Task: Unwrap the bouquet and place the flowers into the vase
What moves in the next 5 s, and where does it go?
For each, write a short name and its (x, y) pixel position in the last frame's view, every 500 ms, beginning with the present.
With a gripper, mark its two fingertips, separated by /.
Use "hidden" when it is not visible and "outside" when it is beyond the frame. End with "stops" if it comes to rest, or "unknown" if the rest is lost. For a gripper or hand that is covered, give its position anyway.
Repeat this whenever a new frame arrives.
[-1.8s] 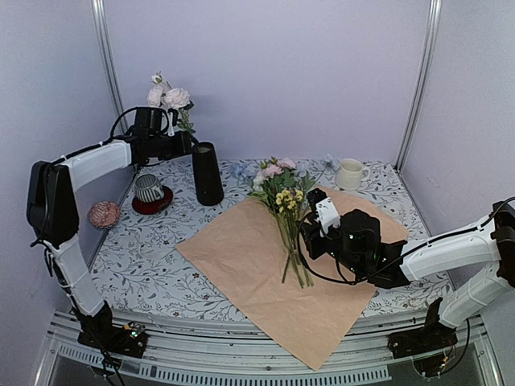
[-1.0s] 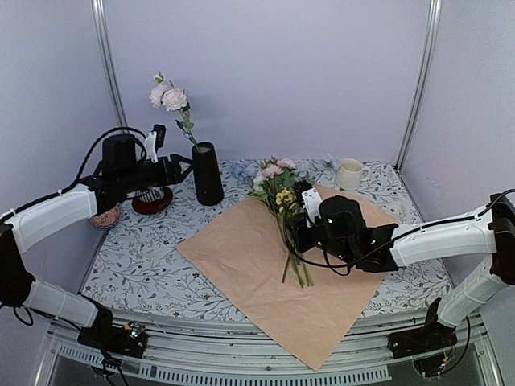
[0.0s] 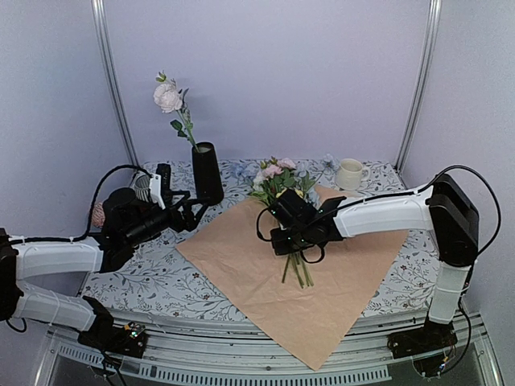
white rose stem: (272, 201) (272, 201) (272, 201) (272, 201) (272, 199) (273, 188) (274, 168) (261, 153) (239, 142) (222, 133) (216, 127)
robot's left gripper: (190, 193)/(210, 200) (184, 190)/(205, 195) (184, 189)/(205, 194) (185, 189)/(206, 195) (187, 193)/(207, 200) (187, 193)/(207, 200) (186, 192)/(206, 198) (197, 188)/(211, 196) (236, 190)/(241, 197) (242, 186)/(245, 190) (247, 182)/(247, 183)
robot's right gripper: (277, 244)/(284, 242) (279, 245)/(285, 243) (280, 244)/(286, 243) (282, 247)/(288, 245) (285, 247)/(286, 247) (282, 233)/(283, 233) (282, 224)/(283, 224) (278, 217)/(279, 217) (263, 221)/(263, 220) (256, 228)/(257, 227) (253, 234)/(256, 229)

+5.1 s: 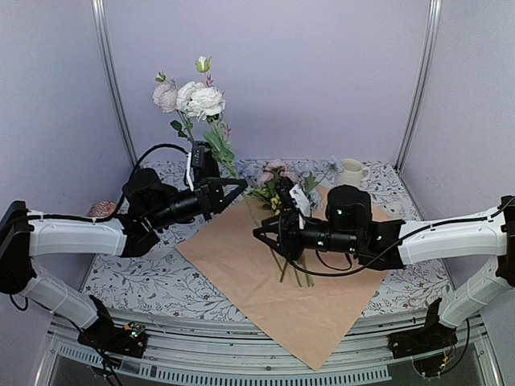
white rose stem: (214, 125) (186, 106) (157, 87) (152, 70) (149, 57) (155, 60) (170, 76) (175, 78) (177, 86) (178, 96) (179, 105)
robot's left gripper: (245, 182)/(245, 182) (211, 151)/(212, 151) (180, 131)/(181, 131) (175, 113)/(176, 113) (169, 86)/(170, 86) (177, 96)/(178, 96) (186, 116)/(187, 116) (189, 118)/(190, 118) (189, 127)/(199, 127) (188, 135)/(202, 134) (172, 139)/(196, 138)
robot's right gripper: (254, 234)/(261, 226) (279, 214)/(306, 199) (287, 212)/(321, 198) (288, 222)/(321, 209) stops

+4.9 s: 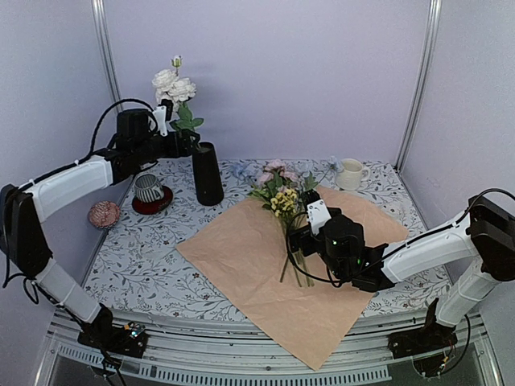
robot's left gripper: (176, 138)/(199, 137) (157, 159)/(183, 155) (188, 209)/(213, 209) (202, 205)/(230, 208) (213, 188)/(239, 195) (216, 197)/(239, 207) stops
robot's right gripper: (286, 223)/(319, 209) (286, 223)/(319, 209) (284, 220)/(317, 208) (286, 210)/(322, 203) (311, 202)/(343, 198) (294, 214)/(307, 211) (281, 228)/(293, 225) (280, 236)/(291, 233) (287, 232)/(299, 229) (288, 226)/(300, 224) (294, 230)/(306, 229)

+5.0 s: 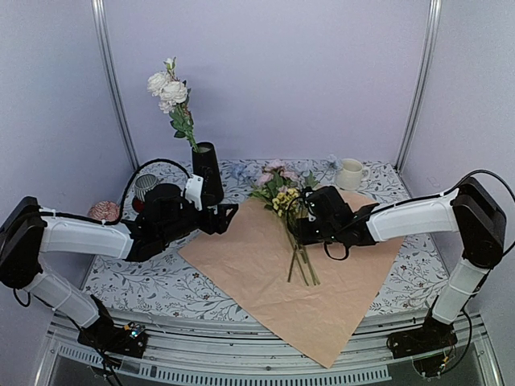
robot's right gripper: (295, 230)/(307, 228) (295, 240)/(306, 238) (296, 244)/(304, 243) (295, 246)/(301, 245) (299, 235)/(303, 235) (319, 223)/(323, 223) (335, 231)/(340, 231) (317, 238)/(327, 237) (302, 247)/(312, 246) (299, 253)/(308, 251) (296, 256)/(304, 255)

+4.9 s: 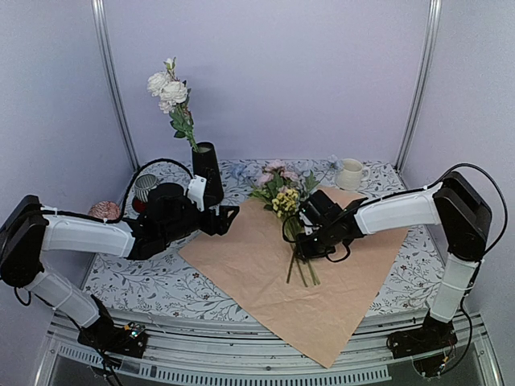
yellow flower sprig: (291, 216) (290, 216) (290, 216) (294, 210) (298, 209) (296, 216) stops
robot's right gripper: (296, 255)/(304, 254) (295, 256)/(302, 255) (298, 253)/(300, 253) (308, 231)/(310, 231) (321, 218)/(323, 218) (337, 207)/(346, 207) (313, 245)/(326, 242) (306, 252)/(322, 248) (303, 247)/(317, 244) (307, 244)/(317, 243) (308, 245)/(315, 244)

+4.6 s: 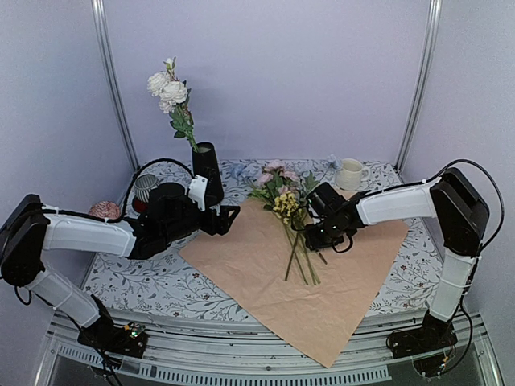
yellow flower sprig: (295, 219) (295, 219) (301, 201) (329, 203) (335, 219) (335, 224) stops
pink rose stem: (280, 201) (280, 201) (280, 201) (280, 201) (280, 201) (280, 201) (279, 201) (276, 193) (273, 144) (264, 126) (225, 123)
robot's left gripper: (216, 199)/(239, 209) (216, 199)/(239, 209) (216, 199)/(239, 209) (216, 200)/(239, 209) (216, 199)/(239, 209) (215, 199)/(238, 208) (215, 198)/(238, 208) (213, 195)/(236, 204) (210, 194)/(235, 204) (215, 195)/(236, 208) (219, 195)/(228, 213)
robot's right gripper: (308, 244)/(317, 242) (308, 245)/(315, 244) (309, 230)/(311, 229) (337, 216)/(340, 216) (332, 240)/(345, 240) (296, 244)/(306, 242) (296, 268)/(304, 266) (296, 263)/(298, 263) (298, 229)/(299, 229) (283, 226)/(284, 226) (251, 247)/(252, 247)

